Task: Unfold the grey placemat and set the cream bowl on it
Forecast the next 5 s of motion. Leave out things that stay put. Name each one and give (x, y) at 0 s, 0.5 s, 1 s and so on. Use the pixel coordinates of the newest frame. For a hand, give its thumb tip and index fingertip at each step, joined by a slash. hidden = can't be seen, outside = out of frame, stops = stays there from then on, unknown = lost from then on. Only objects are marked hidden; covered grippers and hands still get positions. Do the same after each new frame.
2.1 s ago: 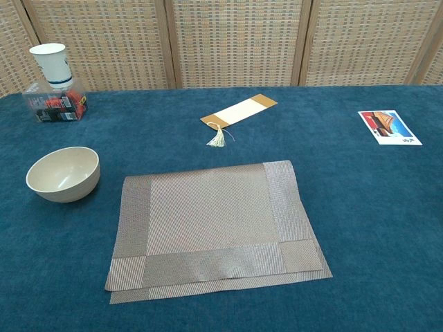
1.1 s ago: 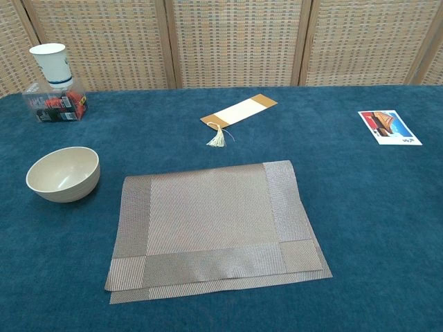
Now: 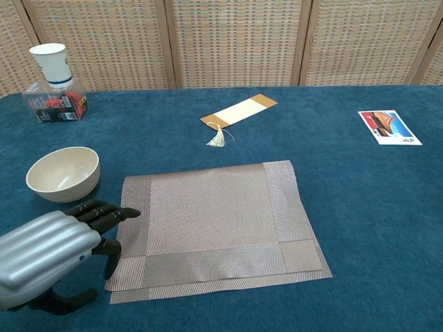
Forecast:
grey woven placemat: (215, 226) (215, 225) (216, 225) (215, 224) (213, 219) (210, 198) (209, 184) (206, 195) stops
left robot hand: (95, 294)/(107, 277) (110, 291)/(119, 280) (114, 280)/(119, 281) (109, 249)/(114, 250) (103, 161)/(107, 162) (112, 80)/(116, 79) (108, 78)/(115, 52) (95, 98)/(108, 36) outside outside outside

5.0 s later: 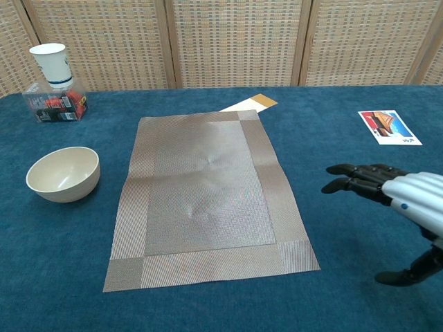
grey woven placemat: (206, 195) (206, 195) (206, 195) (206, 195) (198, 189) (198, 189) (198, 188) (198, 188) (201, 190) (218, 195) (284, 206)
right robot hand: (377, 278)/(323, 191) (336, 273)/(291, 196) (314, 279)/(276, 204) (298, 276)/(265, 206) (278, 256)/(252, 195) (276, 253)/(255, 205) (274, 251)/(269, 225) (272, 239)/(271, 229) (279, 239)/(276, 228) (312, 229)/(308, 218) (401, 181)/(399, 167)

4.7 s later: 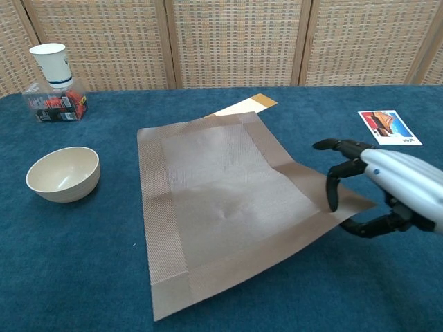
grey woven placemat: (233, 199) (318, 211) (336, 215) stops
left robot hand: outside outside outside outside (41, 146)/(73, 71) (118, 149)/(155, 82) (151, 166)/(191, 110) (166, 185)/(206, 133) (177, 193)/(217, 146) (188, 184)/(216, 156) (198, 170)/(209, 162)
right robot hand: (339, 220)/(334, 210) (442, 156)/(442, 139) outside outside outside outside outside outside outside outside outside

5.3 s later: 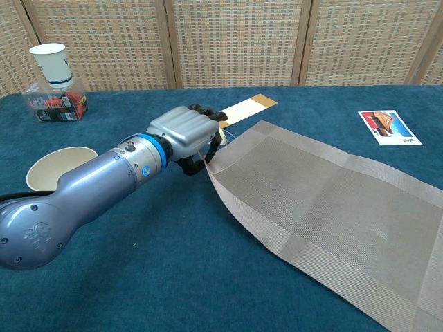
grey woven placemat: (336, 214) (322, 215) (287, 222) (264, 233) (266, 244) (262, 247) stops
cream bowl: (64, 174) (64, 174) (64, 174) (64, 174) (64, 174) (64, 174) (64, 174) (64, 174) (65, 174) (67, 170) (69, 163)
left robot hand: (202, 163)/(207, 161) (183, 157)/(188, 154) (138, 167)/(145, 164) (117, 205)/(125, 203) (122, 251)/(130, 252) (81, 259)/(138, 203) (37, 222)/(93, 154) (23, 199)/(56, 155) (41, 203)/(54, 178) (56, 199)/(55, 183) (60, 192)/(57, 176)

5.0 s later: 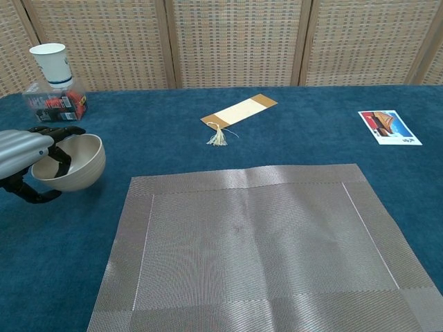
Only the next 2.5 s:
cream bowl: (69, 163) (143, 151) (232, 195) (252, 211) (246, 212) (246, 212)
left robot hand: (60, 192)/(57, 176) (128, 182)/(127, 168) (207, 223)/(209, 212) (212, 231)/(237, 196) (188, 225)/(244, 153) outside

